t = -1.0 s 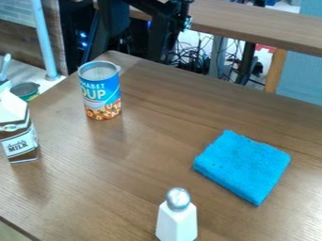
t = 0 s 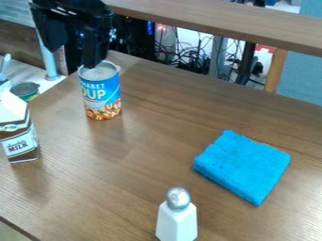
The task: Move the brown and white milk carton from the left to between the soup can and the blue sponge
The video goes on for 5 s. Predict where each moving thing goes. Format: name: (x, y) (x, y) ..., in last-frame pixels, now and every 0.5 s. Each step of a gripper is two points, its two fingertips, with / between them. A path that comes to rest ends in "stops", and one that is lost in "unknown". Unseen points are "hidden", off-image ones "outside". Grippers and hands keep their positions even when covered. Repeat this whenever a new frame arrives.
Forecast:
brown and white milk carton: (17, 129) (17, 129) (17, 129) (16, 129) (9, 130) (2, 129) (0, 130) (26, 71) (121, 68) (172, 83) (183, 97)
black robot gripper: (53, 50)/(91, 66) (34, 47)/(69, 65) (0, 48)/(23, 64) (0, 82)/(5, 97) (0, 100)/(5, 113) (0, 110)/(2, 122) (0, 113)/(1, 125) (0, 51)/(33, 61) (92, 46)/(130, 58) (152, 65)/(183, 78) (164, 78)/(192, 91)

